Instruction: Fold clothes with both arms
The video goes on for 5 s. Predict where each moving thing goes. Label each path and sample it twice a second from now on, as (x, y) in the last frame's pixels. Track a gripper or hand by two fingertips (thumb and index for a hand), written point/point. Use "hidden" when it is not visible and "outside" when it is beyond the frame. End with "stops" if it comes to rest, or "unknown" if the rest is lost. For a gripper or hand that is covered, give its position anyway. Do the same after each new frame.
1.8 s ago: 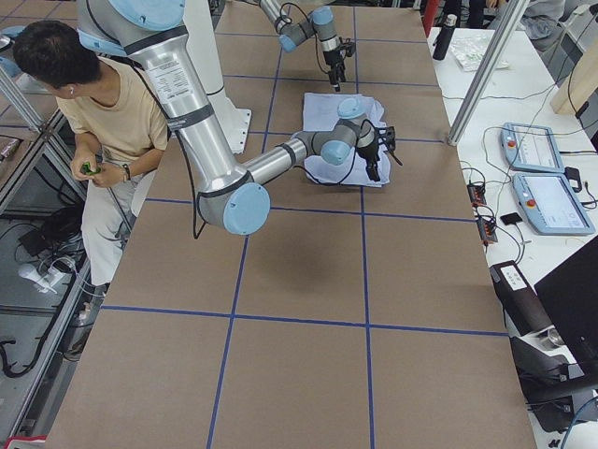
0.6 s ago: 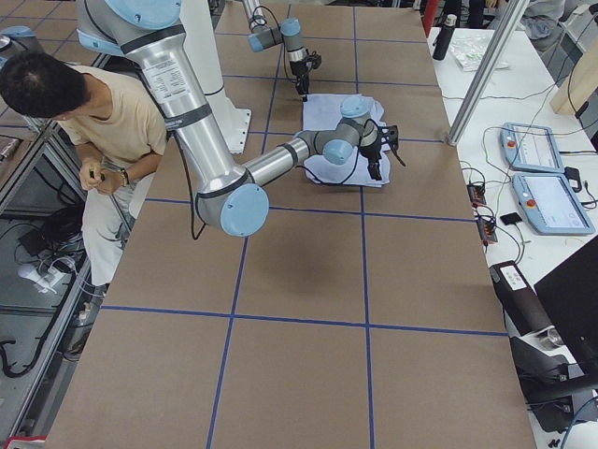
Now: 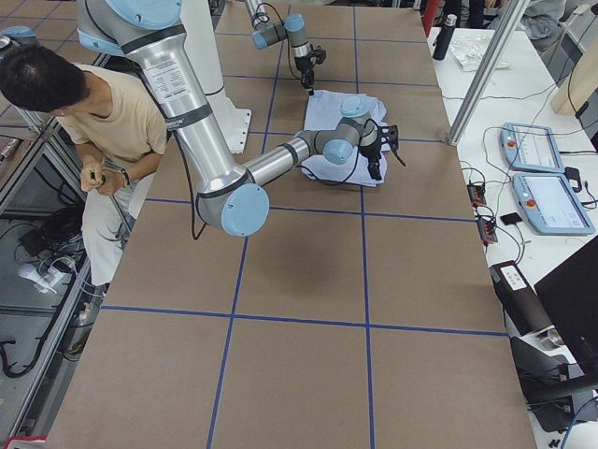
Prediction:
light blue shirt: (344, 138) (355, 128) (365, 119) (368, 120) stops
robot's left gripper: (313, 96)/(313, 96) (358, 80)/(358, 80) (398, 88)/(398, 88) (410, 92)/(409, 96) (390, 76)/(385, 86) (379, 70)/(374, 79) stops
robot's right gripper: (379, 160)/(379, 179) (379, 158)/(379, 177) (375, 150)/(376, 170) (364, 139)/(363, 158) (344, 122)/(337, 139) (326, 124)/(315, 136) (320, 132)/(310, 143) (321, 138)/(312, 147) (319, 139)/(311, 148) (316, 140)/(311, 145) (315, 141)/(313, 143)

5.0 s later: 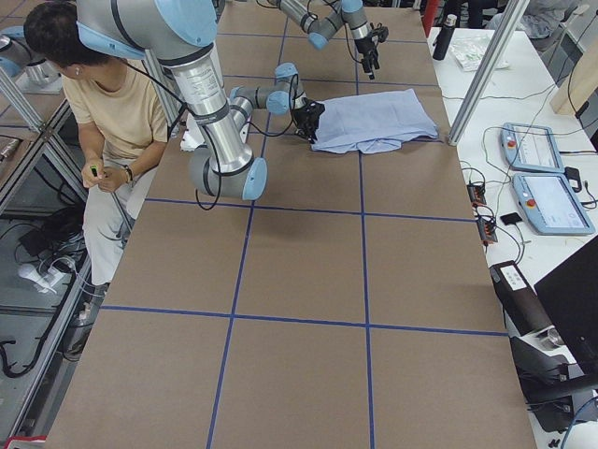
light blue shirt: (370, 122) (367, 123) (364, 125) (362, 126) (361, 126) (360, 126) (352, 128) (344, 129) stops
green-handled reacher stick: (116, 201) (114, 200) (113, 200) (112, 200) (111, 200) (110, 201) (112, 206) (113, 210) stops
hand on the left: (101, 175)/(96, 181) (98, 173)/(94, 180) (96, 172)/(91, 178) (91, 168)/(87, 175) (85, 163)/(81, 169) (80, 158)/(75, 164) (84, 167)/(80, 174) (89, 177)/(86, 185) (95, 181)/(92, 189) (104, 181)/(100, 188) (102, 185)/(99, 192)
hand on the right: (104, 172)/(97, 181) (101, 170)/(95, 179) (99, 168)/(93, 177) (101, 175)/(97, 183) (106, 188)/(105, 196) (111, 201)/(112, 209) (109, 200)/(109, 208) (107, 198)/(105, 208) (106, 196)/(104, 206) stops
robot's left gripper: (377, 72)/(372, 81) (375, 74)/(370, 83) (345, 83)/(341, 88) (297, 98)/(297, 102) (285, 108)/(287, 111) (285, 113)/(288, 115) (288, 115)/(290, 117) (287, 110)/(287, 110) (275, 88)/(275, 88) (302, 81)/(302, 81) (344, 87)/(344, 87)
robot's right gripper: (315, 141)/(312, 144) (319, 139)/(319, 139) (310, 140)/(310, 140) (303, 140)/(303, 140) (302, 140)/(302, 140) (302, 140)/(302, 140) (302, 139)/(302, 140) (291, 129)/(290, 129) (269, 114)/(269, 114) (294, 111)/(294, 112) (339, 115)/(339, 115)

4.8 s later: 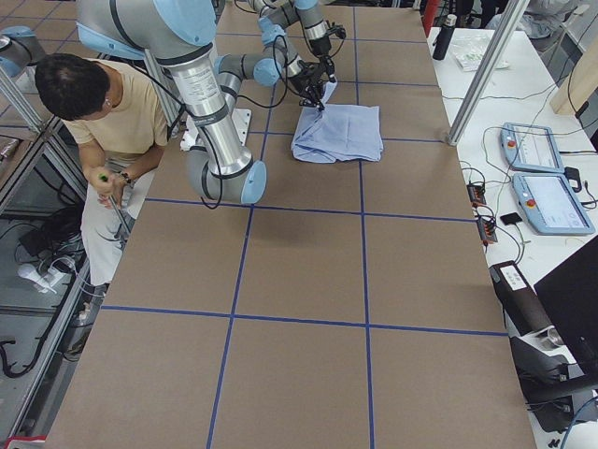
light blue shirt: (337, 132) (350, 130) (363, 129) (369, 129) stops
green-handled reacher stick: (118, 211) (109, 217) (102, 222) (103, 221) hidden hidden hidden (105, 210) stops
hand on the left: (109, 181)/(106, 188) (90, 193)/(86, 200) (72, 205)/(69, 211) (77, 203)/(73, 209) outside outside outside (89, 174)/(86, 181) (91, 172)/(88, 179) (94, 169)/(91, 177) (96, 168)/(94, 176)
robot's left gripper: (333, 84)/(333, 84) (361, 93)/(361, 93) (387, 93)/(387, 93) (401, 95)/(402, 97) (394, 88)/(396, 97) (366, 50)/(362, 61) (355, 25)/(350, 35) outside/(347, 1) outside outside outside
robot's right gripper: (323, 111)/(323, 111) (357, 121)/(357, 121) (369, 125)/(369, 125) (377, 128)/(374, 133) (383, 122)/(377, 138) (380, 145)/(379, 163) (368, 201)/(376, 225) (336, 263)/(343, 294) (317, 285)/(321, 318) (319, 281)/(321, 313) (321, 275)/(321, 306)

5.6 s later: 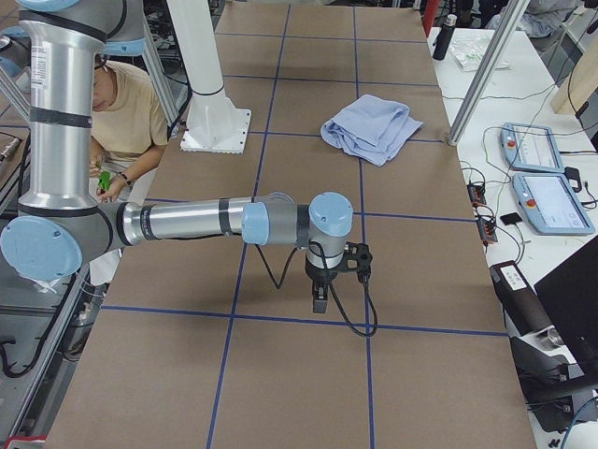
green-handled reacher stick: (107, 211) (109, 216) (110, 220) (111, 220) (112, 221) stops
hand on the left: (98, 168)/(96, 175) (108, 168)/(104, 174) (118, 168)/(111, 174) (118, 172)/(112, 178) (119, 177)/(113, 182) stops
hand on the right: (102, 190)/(99, 198) (103, 192)/(101, 200) (105, 194)/(104, 202) (108, 195)/(107, 203) (111, 196)/(110, 204) (113, 196)/(112, 205) (113, 196)/(112, 204) (113, 196)/(112, 204) (112, 195)/(111, 204) (110, 195)/(109, 204) (107, 195)/(107, 204)

